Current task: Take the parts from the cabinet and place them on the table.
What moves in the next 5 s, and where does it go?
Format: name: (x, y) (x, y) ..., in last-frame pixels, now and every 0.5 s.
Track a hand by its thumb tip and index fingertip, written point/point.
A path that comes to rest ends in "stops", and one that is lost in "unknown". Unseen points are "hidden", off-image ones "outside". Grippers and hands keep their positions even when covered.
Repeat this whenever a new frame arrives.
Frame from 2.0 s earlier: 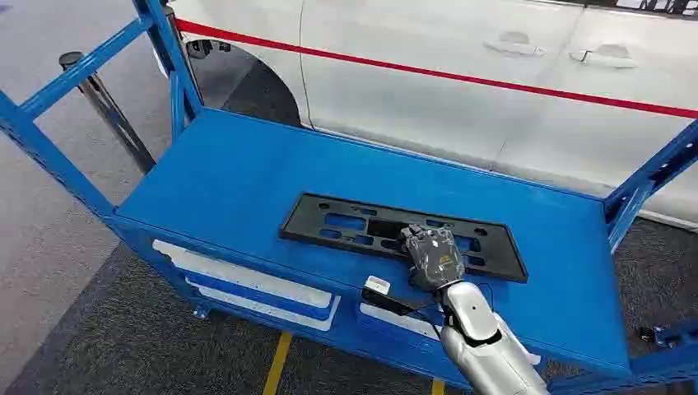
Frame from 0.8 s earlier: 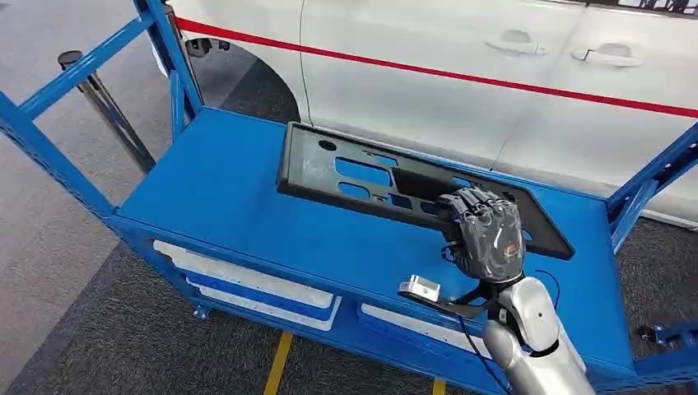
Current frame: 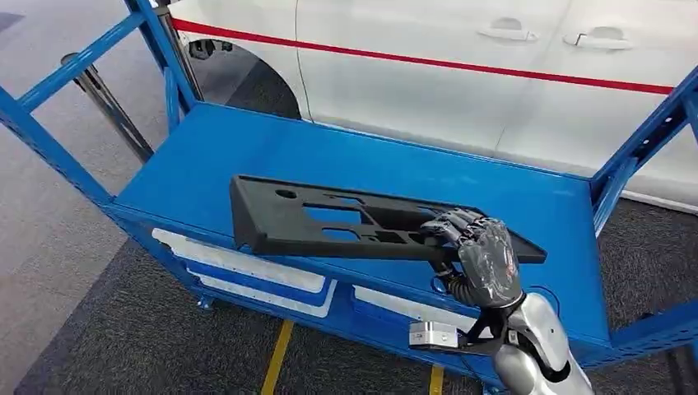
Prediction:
black license plate holder: (374, 223) (370, 227) (355, 230) (259, 234) (225, 244) (250, 242) (255, 233) (258, 227) (262, 224) (250, 224) (183, 234)
five-fingered robot hand: (434, 247)/(421, 227) (432, 247)/(419, 229) (422, 246)/(409, 227) (347, 242)/(331, 221) (325, 244)/(307, 223) (344, 242)/(327, 222) (349, 237)/(331, 215) (350, 232)/(333, 209) (351, 228)/(332, 205) (333, 228)/(314, 205) (273, 237)/(252, 211)

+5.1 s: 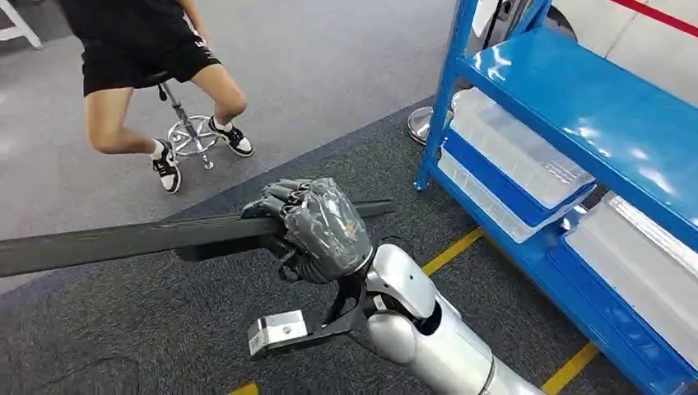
black license plate holder: (174, 236) (188, 259) (248, 264) (308, 270) (333, 268) (335, 263) (336, 257) (337, 251) (353, 231) (383, 189) (392, 142)
five-fingered robot hand: (265, 238)/(243, 212) (308, 252)/(286, 228) (349, 262)/(329, 239) (391, 272)/(373, 249) (407, 273)/(389, 250) (405, 268)/(388, 245) (403, 263)/(386, 240) (401, 257)/(384, 234) (403, 238)/(388, 214) (408, 197)/(400, 172) (410, 150)/(402, 123)

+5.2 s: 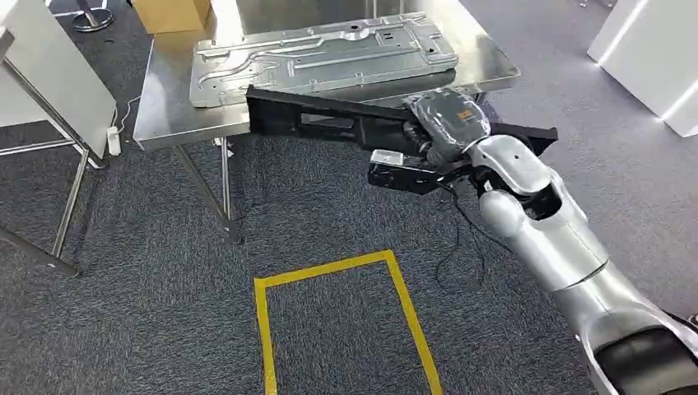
black license plate holder: (395, 123) (378, 139) (371, 141) (363, 145) (351, 148) (347, 148) (342, 148) (329, 142) (361, 121) (409, 100) (434, 101)
five-fingered robot hand: (411, 131)/(404, 104) (382, 142)/(367, 115) (366, 146)/(351, 121) (357, 152)/(341, 127) (345, 155)/(329, 131) (340, 155)/(325, 132) (335, 156)/(320, 132) (322, 153)/(306, 130) (358, 127)/(343, 102) (404, 104)/(389, 76) (430, 107)/(417, 81)

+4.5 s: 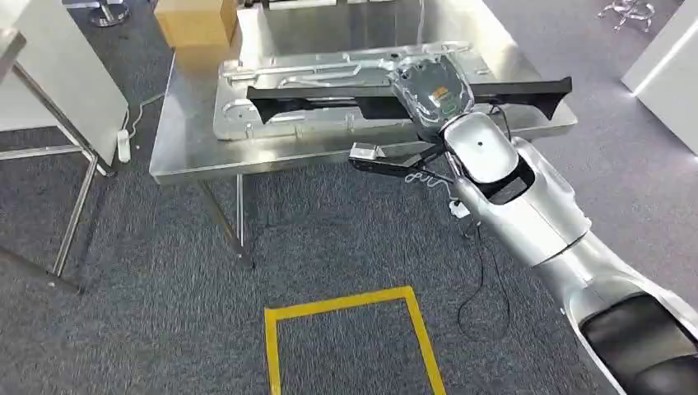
black license plate holder: (409, 100) (434, 101) (447, 109) (400, 124) (352, 143) (308, 169) (331, 187) (349, 201) (355, 204) (359, 203) (353, 199)
five-fingered robot hand: (404, 104)/(389, 76) (430, 107)/(417, 81) (444, 116)/(431, 93) (398, 130)/(385, 106) (351, 148)/(337, 123) (312, 174)/(296, 151) (338, 192)/(323, 170) (364, 219)/(350, 177) (352, 258)/(337, 193) (316, 303)/(300, 221) (310, 361)/(295, 267)

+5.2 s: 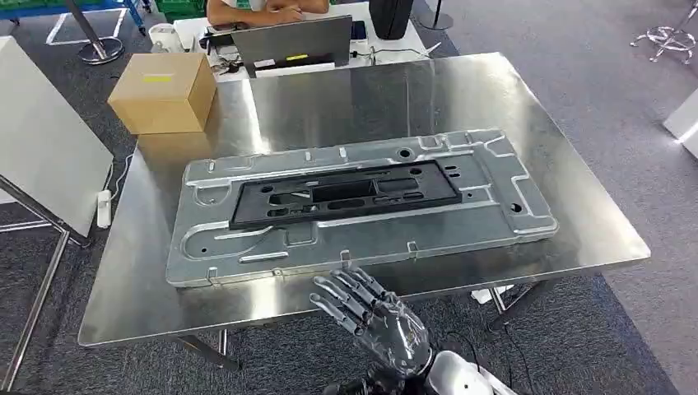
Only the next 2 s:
black license plate holder: (345, 194) (366, 176) (353, 152) (362, 123) (366, 106)
five-fingered robot hand: (325, 391)/(312, 297) (382, 393)/(376, 339) outside outside outside

